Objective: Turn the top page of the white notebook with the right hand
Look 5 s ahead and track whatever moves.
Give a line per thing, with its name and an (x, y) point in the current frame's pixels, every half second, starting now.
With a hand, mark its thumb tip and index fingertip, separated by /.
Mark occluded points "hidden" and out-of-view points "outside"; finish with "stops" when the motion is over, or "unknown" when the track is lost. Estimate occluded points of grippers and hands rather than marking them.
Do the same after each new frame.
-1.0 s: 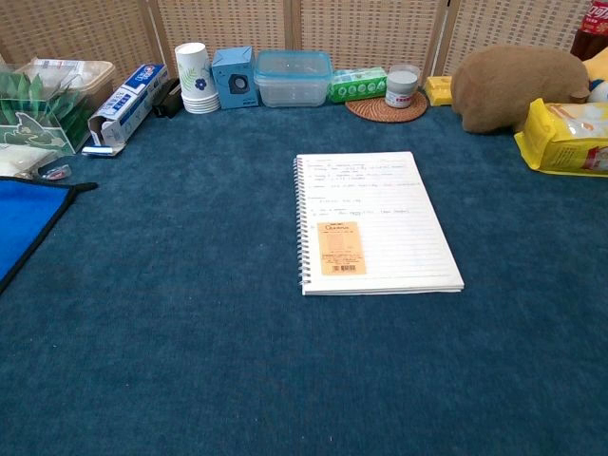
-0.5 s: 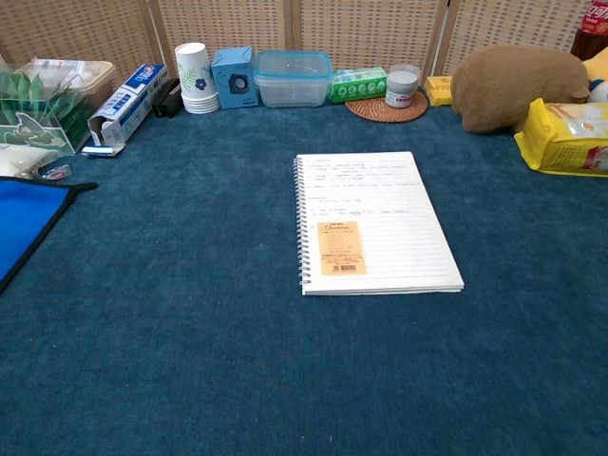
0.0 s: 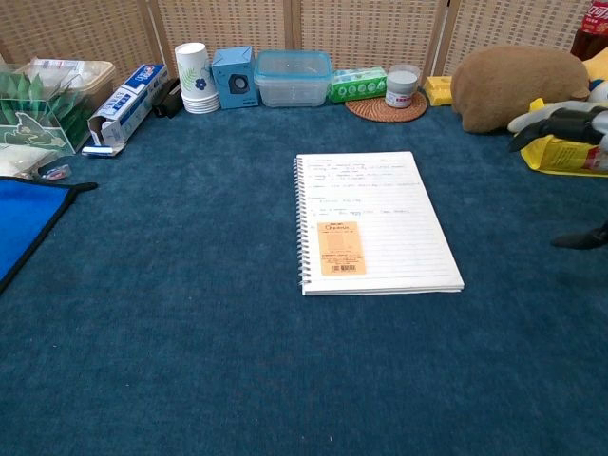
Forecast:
white spiral notebook: (369, 221) (369, 221) (369, 221) (369, 221) (366, 221) (354, 216) (336, 208) (320, 199) (309, 189) (298, 181) (286, 179)
right robot hand: (552, 242)/(510, 149) (503, 271)/(451, 190) (479, 273)/(427, 199) (473, 278)/(421, 203) (461, 279)/(408, 204) (439, 270)/(389, 191) (409, 243)/(372, 158) (367, 200)/(338, 106) (315, 151)/(287, 51) (265, 111)/(250, 10) (230, 110)/(215, 13)

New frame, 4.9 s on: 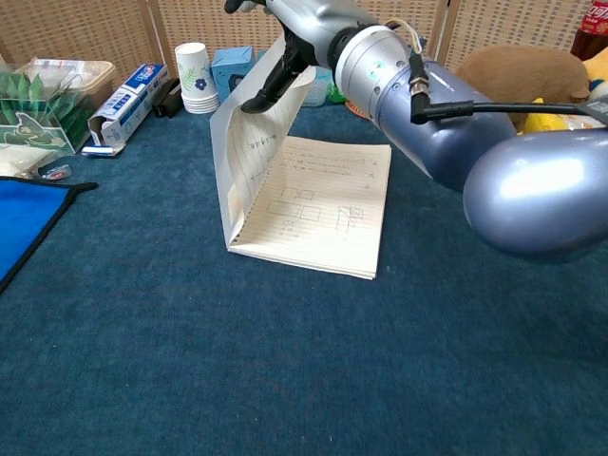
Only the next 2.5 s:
white spiral notebook: (291, 179) (269, 179) (257, 199) stops
right robot hand: (241, 108)/(227, 11) (186, 117)/(169, 17) (235, 109)/(218, 10) (359, 135)/(329, 40) (501, 164)/(468, 67) outside

